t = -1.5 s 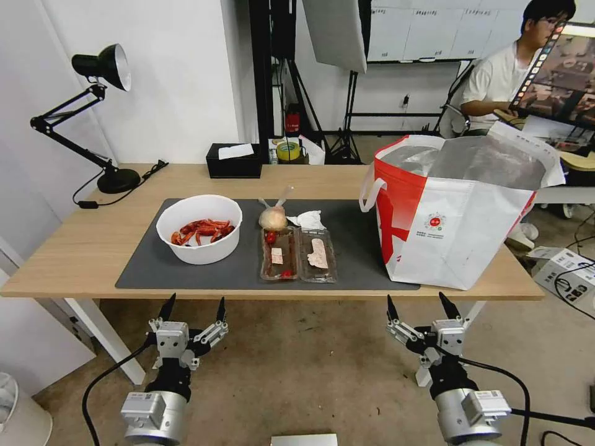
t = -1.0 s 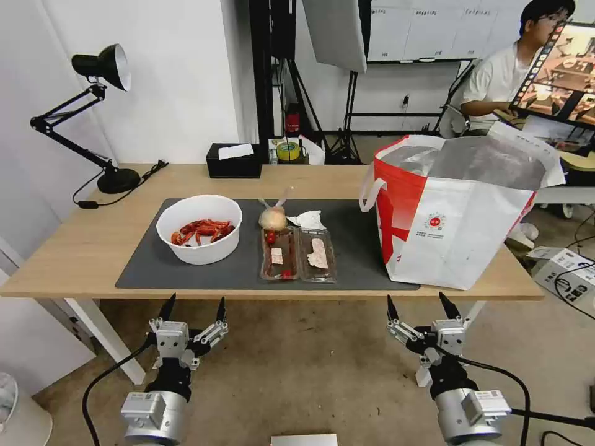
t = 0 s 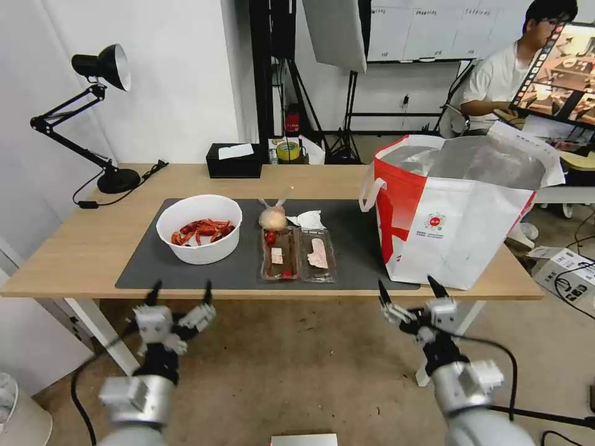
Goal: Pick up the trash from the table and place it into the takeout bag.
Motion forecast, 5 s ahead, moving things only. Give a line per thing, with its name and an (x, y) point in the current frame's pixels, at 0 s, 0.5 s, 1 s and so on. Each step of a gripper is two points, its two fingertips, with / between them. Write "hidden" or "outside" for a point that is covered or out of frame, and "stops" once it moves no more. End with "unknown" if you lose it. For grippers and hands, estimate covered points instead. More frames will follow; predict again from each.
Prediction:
robot's left gripper: (156, 282)/(208, 280) (131, 253)/(183, 246) (145, 267)/(194, 260) (158, 278)/(204, 272) (164, 286)/(209, 280) (169, 290)/(214, 285) (172, 290)/(216, 286) (175, 288)/(219, 286) (174, 291)/(219, 288) (169, 294)/(214, 291) (164, 302)/(210, 299)
robot's right gripper: (427, 277)/(380, 282) (402, 236)/(361, 248) (398, 246)/(359, 257) (395, 258)/(357, 268) (393, 274)/(355, 282) (393, 276)/(355, 285) (372, 283)/(340, 280) (342, 280)/(341, 247) (337, 281)/(340, 247) (342, 283)/(344, 248) (331, 285)/(330, 251)

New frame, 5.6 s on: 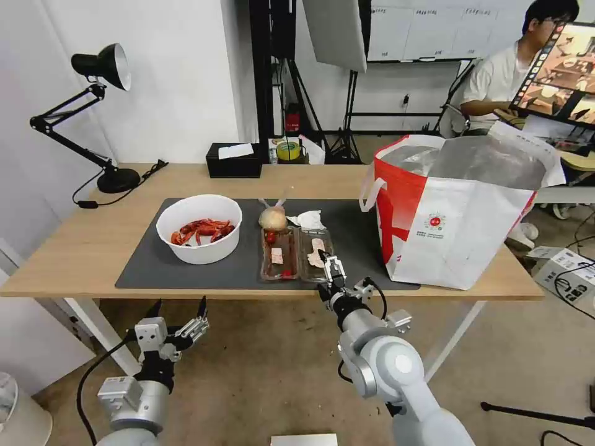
clear plastic clamshell box: (298, 255) (298, 255) (298, 255) (298, 255) (298, 255) (298, 255) (299, 253) (299, 250) (294, 248) (287, 247) (281, 251)
robot's right gripper: (317, 285)/(318, 251) (310, 285)/(310, 251) (310, 287)/(310, 253) (309, 287)/(309, 253) (307, 285)/(306, 251) (305, 282)/(303, 248) (307, 279)/(305, 245) (320, 268)/(316, 236) (326, 255)/(321, 223) (315, 246)/(308, 214) (278, 262)/(267, 230)

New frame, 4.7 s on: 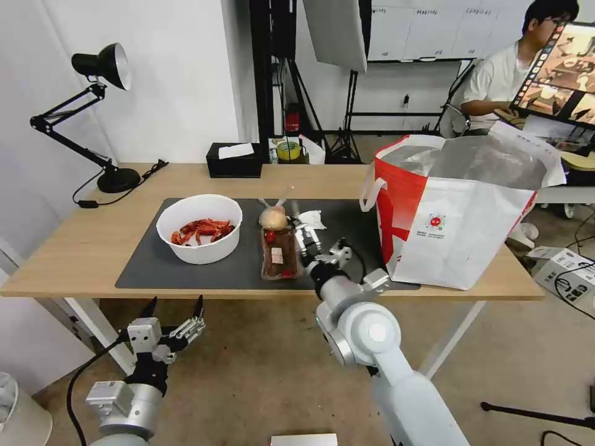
robot's left gripper: (155, 300)/(202, 297) (148, 300)/(196, 296) (150, 297)/(199, 293) (153, 290)/(201, 288) (152, 285)/(201, 285) (155, 284)/(203, 284) (156, 284)/(204, 284) (157, 284)/(205, 284) (159, 282)/(207, 283) (186, 269)/(226, 270) (218, 266)/(241, 253)
robot's right gripper: (300, 251)/(292, 218) (276, 263)/(264, 231) (300, 234)/(280, 210) (315, 183)/(285, 194) (285, 199)/(268, 209) (272, 222)/(270, 223) (273, 227)/(273, 227) (274, 231)/(274, 231) (273, 230)/(273, 230) (273, 224)/(273, 224) (265, 224)/(265, 224)

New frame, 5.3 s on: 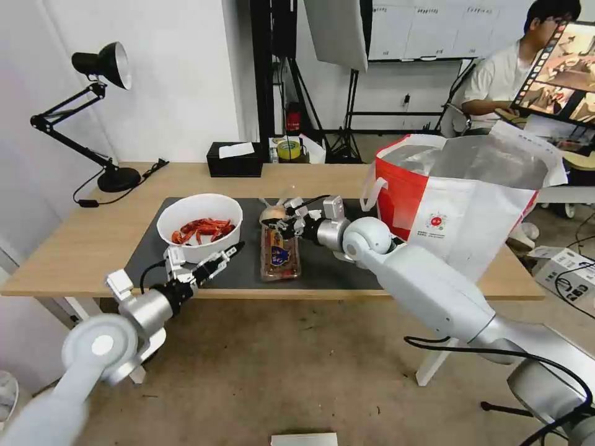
clear plastic clamshell box: (280, 252) (280, 252) (280, 252) (280, 252) (281, 252) (281, 252) (280, 252) (279, 252) (279, 249) (279, 244) (277, 238)
robot's left gripper: (224, 258)/(244, 243) (241, 256)/(261, 242) (246, 262)/(268, 248) (250, 263)/(273, 251) (257, 264)/(281, 252) (263, 264)/(283, 253) (269, 260)/(277, 256) (273, 257)/(273, 257) (274, 252)/(274, 252) (271, 250)/(271, 250) (270, 242)/(270, 242)
robot's right gripper: (265, 222)/(265, 222) (273, 216)/(273, 217) (278, 218)/(278, 218) (278, 216)/(278, 216) (279, 217)/(278, 217) (278, 217)/(278, 217) (277, 220)/(277, 220) (275, 224)/(275, 224) (281, 221)/(281, 221) (303, 211)/(302, 211) (345, 229)/(345, 229)

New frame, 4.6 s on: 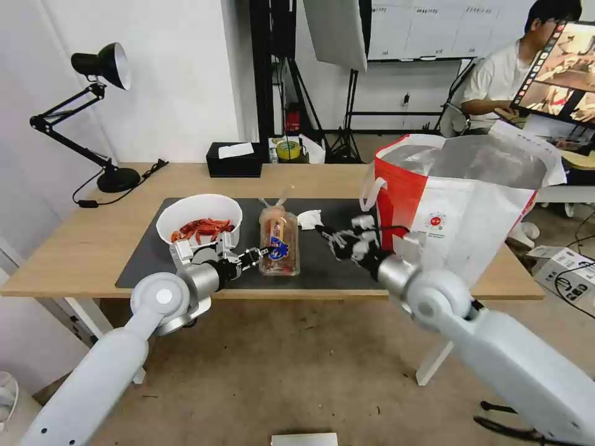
clear plastic clamshell box: (279, 243) (277, 237) (275, 232) (277, 222) (294, 184) (328, 140) (378, 112) (408, 120) (438, 127) (462, 133) hidden
robot's left gripper: (273, 249)/(273, 249) (270, 241)/(270, 241) (269, 237)/(269, 237) (268, 230)/(268, 230) (285, 195)/(285, 195) (325, 143)/(325, 143) (380, 111)/(381, 111) (435, 113)/(435, 113) (438, 139)/(438, 139) (444, 143)/(458, 142) (422, 129)/(461, 124)
robot's right gripper: (313, 222)/(313, 223) (350, 233)/(350, 233) (367, 276)/(366, 276) (379, 300)/(362, 305) (389, 312)/(355, 322) (387, 319)/(352, 328) (385, 326)/(349, 334) stops

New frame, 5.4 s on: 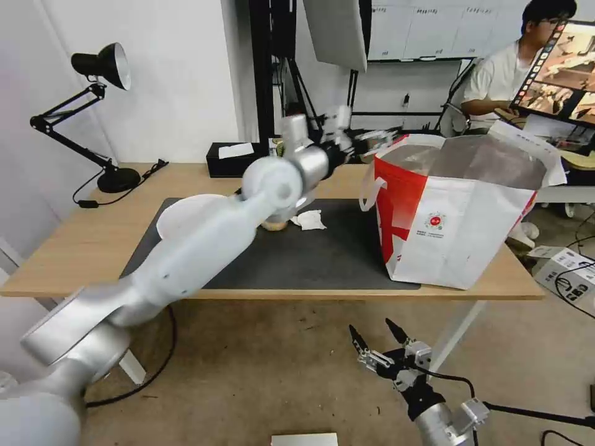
robot's left gripper: (367, 129)/(407, 125) (298, 162)/(333, 170) (227, 199)/(261, 216) (182, 239)/(220, 251) (167, 278)/(207, 288) (154, 291)/(195, 298) (157, 293)/(197, 299) (160, 290)/(200, 298) (162, 288)/(202, 296) stops
robot's right gripper: (386, 322)/(351, 329) (387, 314)/(352, 321) (382, 310)/(346, 319) (382, 310)/(346, 320) (392, 309)/(353, 318) (401, 307)/(360, 318) (402, 308)/(360, 319) (392, 289)/(351, 303) (379, 221)/(342, 240) (354, 215)/(320, 225) (328, 209)/(296, 214)

